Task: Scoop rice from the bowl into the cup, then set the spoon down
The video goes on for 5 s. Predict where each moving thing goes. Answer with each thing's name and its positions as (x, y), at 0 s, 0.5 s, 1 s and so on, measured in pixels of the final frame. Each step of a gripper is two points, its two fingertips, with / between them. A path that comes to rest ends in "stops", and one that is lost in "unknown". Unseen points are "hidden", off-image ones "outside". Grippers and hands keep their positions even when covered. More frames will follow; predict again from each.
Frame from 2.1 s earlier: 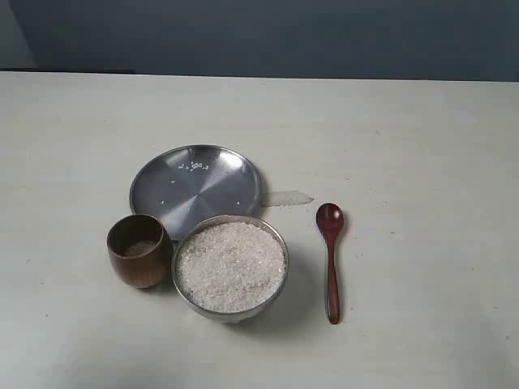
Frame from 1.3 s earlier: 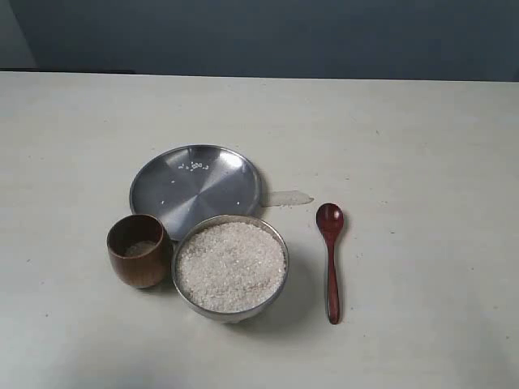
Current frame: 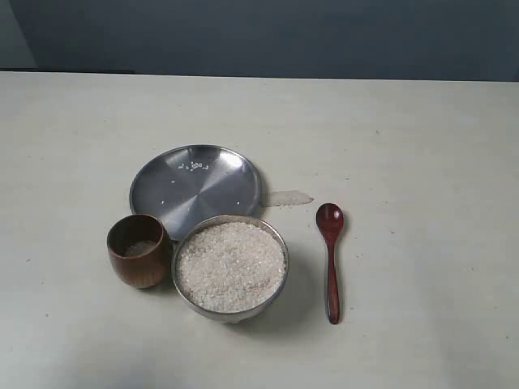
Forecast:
robot's right gripper: outside outside outside outside outside outside outside outside outside (447, 189)/(447, 189) (356, 245)/(356, 245)

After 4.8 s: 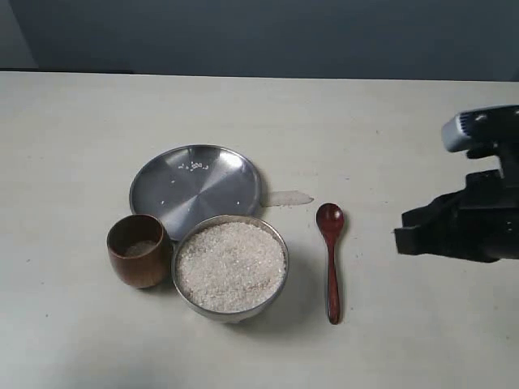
robot's right gripper: (403, 222)/(403, 222) (333, 258)/(333, 258) (335, 273)/(335, 273) (334, 264)/(334, 264) (333, 262)/(334, 262) (334, 262)/(334, 262) (333, 261)/(333, 261) (334, 263)/(334, 263) (334, 285)/(335, 285) (334, 286)/(334, 286) (313, 291)/(313, 291)

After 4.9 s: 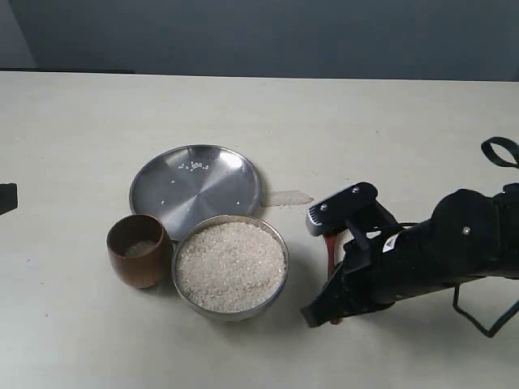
dark red wooden spoon: (331, 256) (331, 256) (331, 256) (334, 256) (348, 254) stops
robot's right gripper: (327, 293)/(327, 293) (298, 262)/(298, 262) (303, 293)/(304, 293) (307, 285)/(307, 285) (341, 271)/(341, 271) (359, 260)/(359, 260) (368, 279)/(379, 274) (367, 294)/(389, 283) (369, 296)/(390, 285) (363, 296)/(384, 285) (363, 291)/(384, 279)

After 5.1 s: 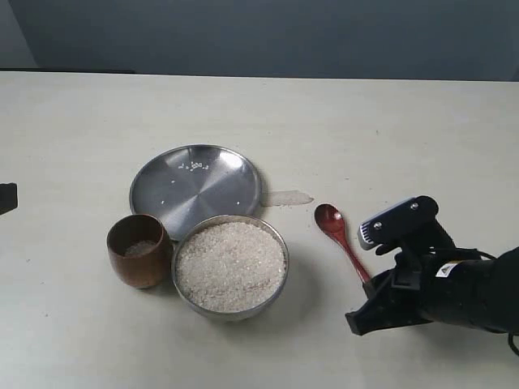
dark red wooden spoon: (350, 254) (353, 252) (337, 227) (328, 226) (319, 226) (308, 228) (293, 242) (277, 251) (265, 252) (262, 251) (256, 245)
robot's right gripper: (363, 293)/(384, 281) (368, 300)/(382, 292) (357, 275)/(369, 269) (320, 226)/(331, 216) (381, 250)/(389, 236) (381, 251)/(384, 232) (343, 250)/(343, 231) (333, 270)/(331, 252) (321, 281)/(323, 263) (311, 295)/(316, 276) (297, 298)/(306, 281)

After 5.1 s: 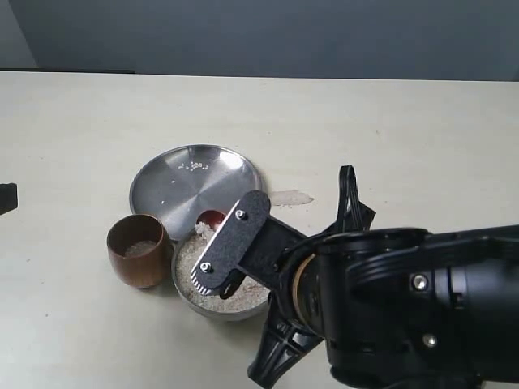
dark red wooden spoon: (255, 243) (236, 236) (199, 200) (199, 228) (195, 231) (191, 230) (185, 228) (176, 222) (189, 203) (197, 122) (209, 125)
robot's right gripper: (289, 298)/(299, 282) (261, 292)/(273, 277) (224, 255)/(236, 240) (229, 276)/(239, 261) (234, 273)/(242, 257) (241, 265)/(247, 248) (242, 248)/(244, 231) (229, 238)/(228, 221) (234, 218)/(235, 201) (221, 153)/(233, 142) (245, 129)/(254, 120)

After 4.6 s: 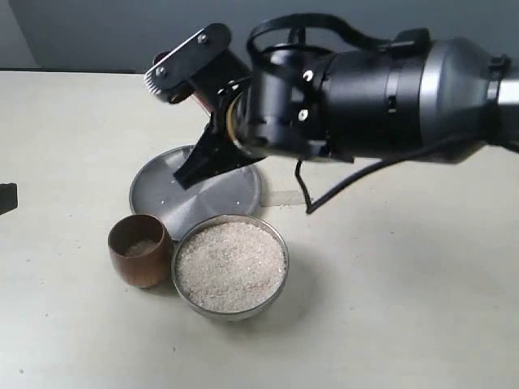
dark red wooden spoon: (203, 105) (211, 131) (219, 157) (220, 157) (222, 158) (225, 163) (228, 167) stops
robot's right gripper: (226, 140)/(238, 131) (248, 146)/(255, 136) (254, 178)/(257, 167) (252, 175)/(256, 164) (251, 178)/(258, 162) (248, 128)/(255, 116) (313, 107)/(313, 107) (390, 126)/(391, 126) (452, 216)/(453, 216) (458, 230)/(458, 229) (507, 205)/(508, 205)

